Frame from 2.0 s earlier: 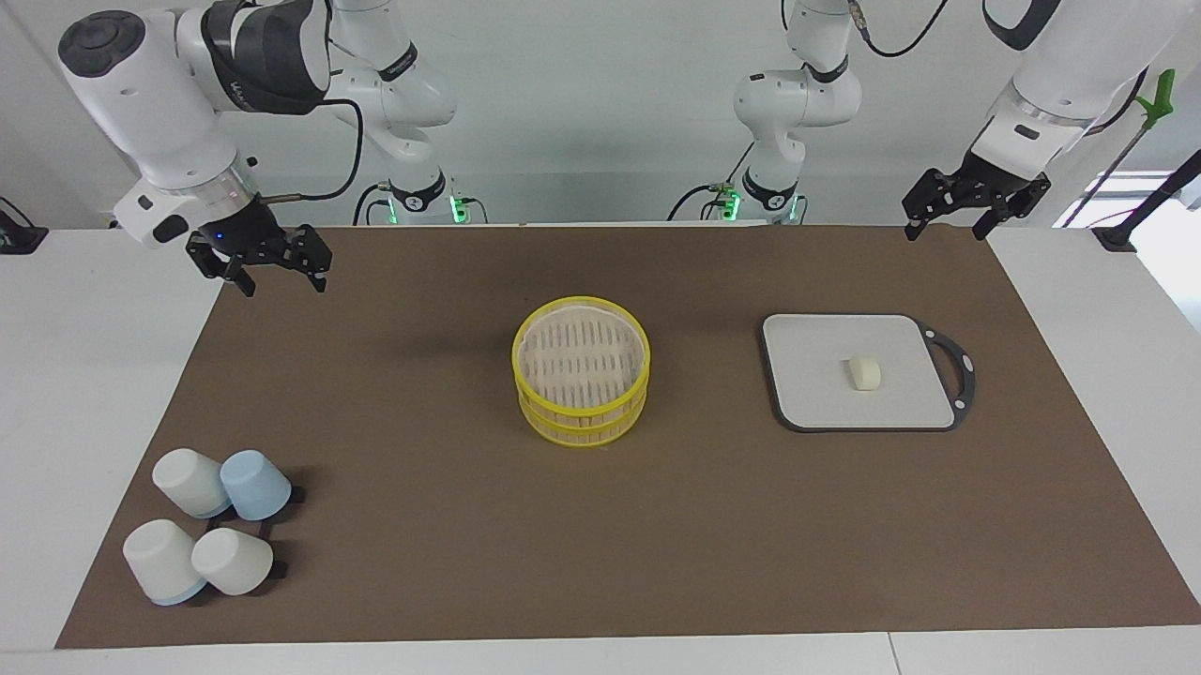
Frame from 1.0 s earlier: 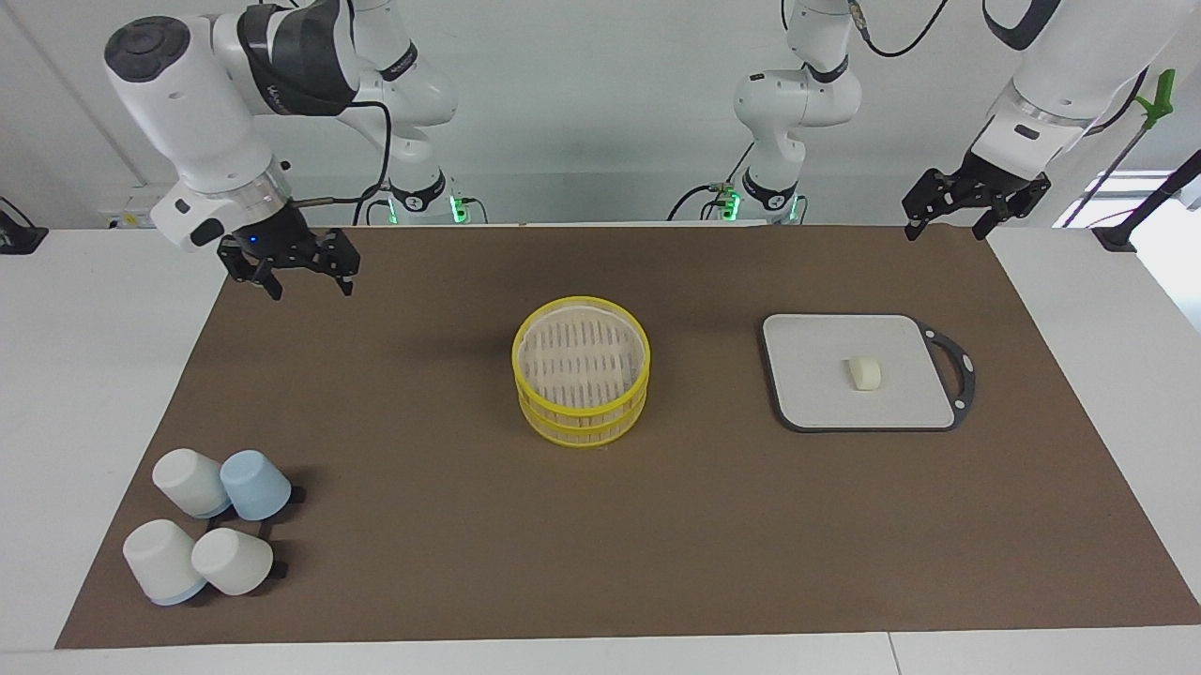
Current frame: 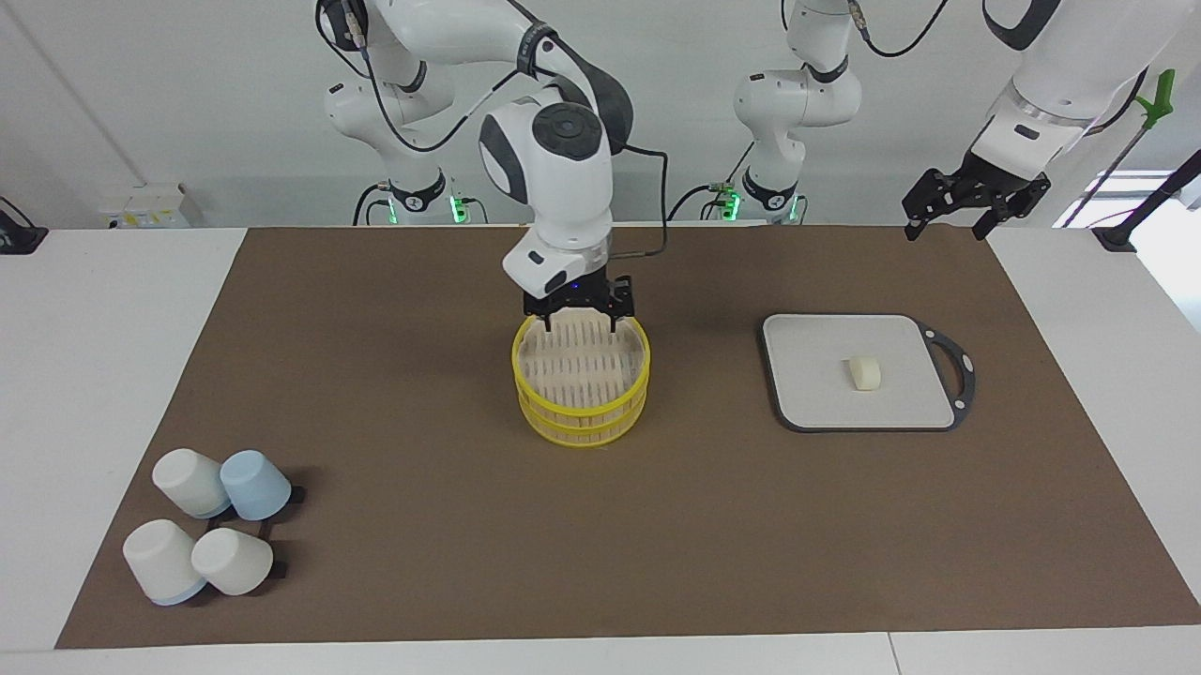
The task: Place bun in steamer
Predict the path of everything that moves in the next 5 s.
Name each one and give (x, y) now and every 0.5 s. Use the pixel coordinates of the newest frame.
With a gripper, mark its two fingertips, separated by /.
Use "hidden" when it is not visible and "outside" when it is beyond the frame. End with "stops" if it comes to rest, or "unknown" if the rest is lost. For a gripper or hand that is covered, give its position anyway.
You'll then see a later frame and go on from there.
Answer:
yellow-rimmed steamer lid: (582, 360) (582, 360) (581, 360) (568, 357) (497, 350) (354, 400) (267, 420) (250, 417) stops
robot's left gripper: (915, 235)/(977, 234) (915, 235)/(977, 234) (915, 235)/(977, 234) (914, 235)/(976, 234) (914, 235)/(977, 234) (915, 247)/(977, 245) (883, 297)/(940, 296) (859, 336)/(912, 337) (849, 357)/(899, 358) (848, 366)/(895, 366) (850, 372)/(888, 372)
robot's right gripper: (551, 329)/(609, 330) (621, 345)/(675, 349) (638, 359)/(672, 361) (643, 360)/(648, 361) (566, 348)/(572, 349) (428, 379)/(434, 378) (344, 390)/(350, 388) stops

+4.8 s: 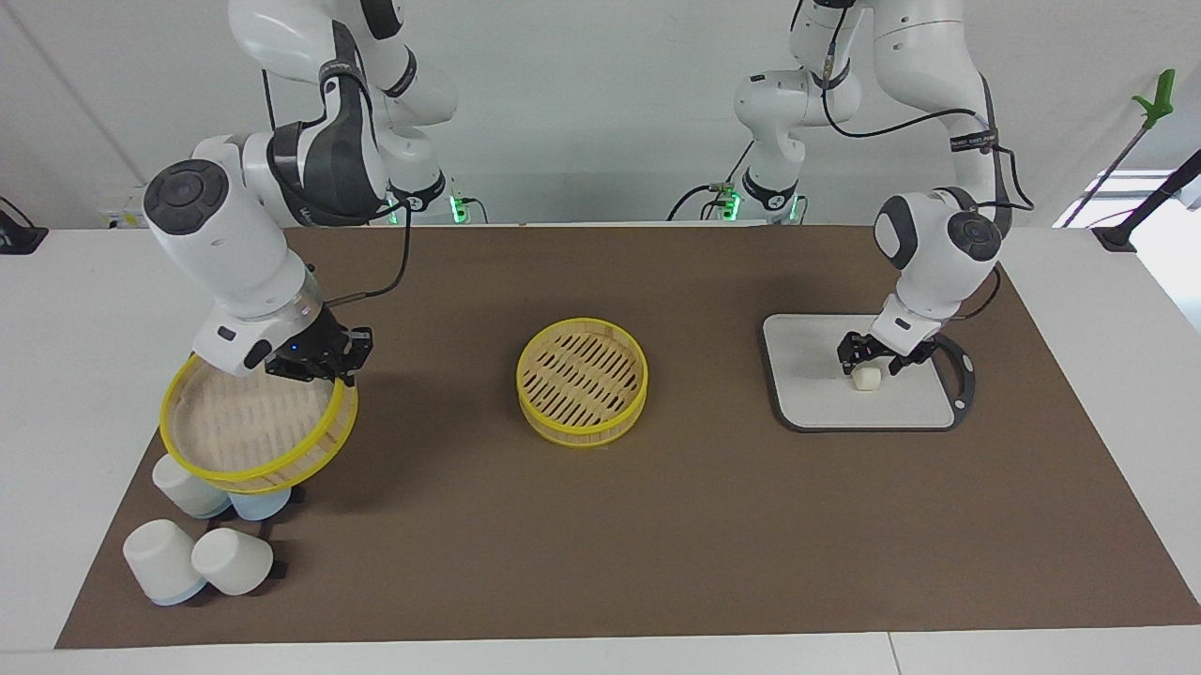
yellow-rimmed steamer lid: (259, 414) (259, 414) (259, 414) (259, 414) (261, 415) (263, 416) (265, 416) (287, 409) (405, 375) (520, 350) (577, 346)
small white bun: (865, 373) (869, 375) (838, 361) (737, 355) (623, 368) (587, 378) (584, 378) (584, 377) (584, 377) hidden hidden
robot's left gripper: (847, 371)/(890, 371) (855, 374)/(879, 374) (863, 370)/(880, 369) (719, 351)/(738, 348) (592, 378)/(613, 374) (573, 380)/(595, 376) (563, 380)/(602, 373) (619, 371)/(671, 355) (838, 321)/(891, 305) (904, 235)/(963, 229) (902, 218)/(963, 216)
robot's right gripper: (343, 384)/(349, 382) (343, 384)/(349, 382) (343, 384)/(349, 382) (343, 383)/(349, 382) (344, 388)/(350, 386) (345, 385)/(352, 383) (345, 388)/(351, 387) (365, 388)/(371, 387) (476, 371)/(481, 372) (609, 346)/(615, 347) (641, 362)/(646, 363)

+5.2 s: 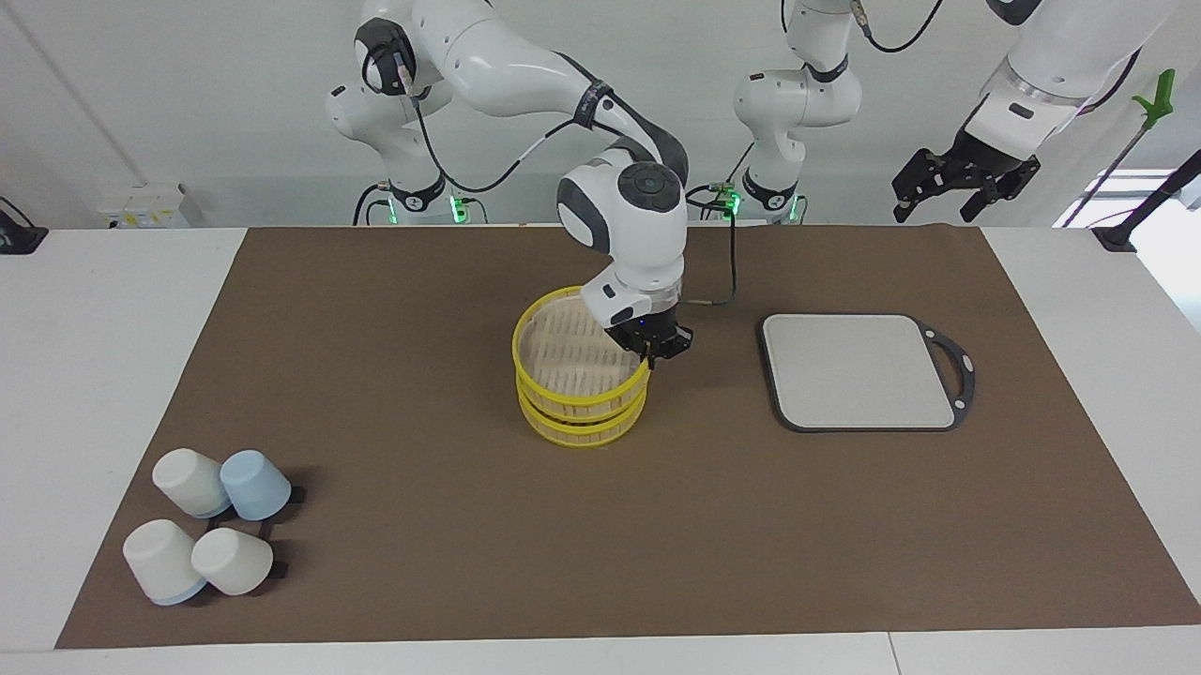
robot's right gripper: (645, 366)/(650, 367) (644, 374)/(649, 375) (643, 376)/(648, 377) (642, 378)/(647, 379) (632, 369)/(666, 375) (501, 332)/(566, 334) (311, 359)/(379, 345) (260, 320)/(326, 311) (250, 308)/(316, 300) (239, 313)/(307, 306) (234, 313)/(303, 306)

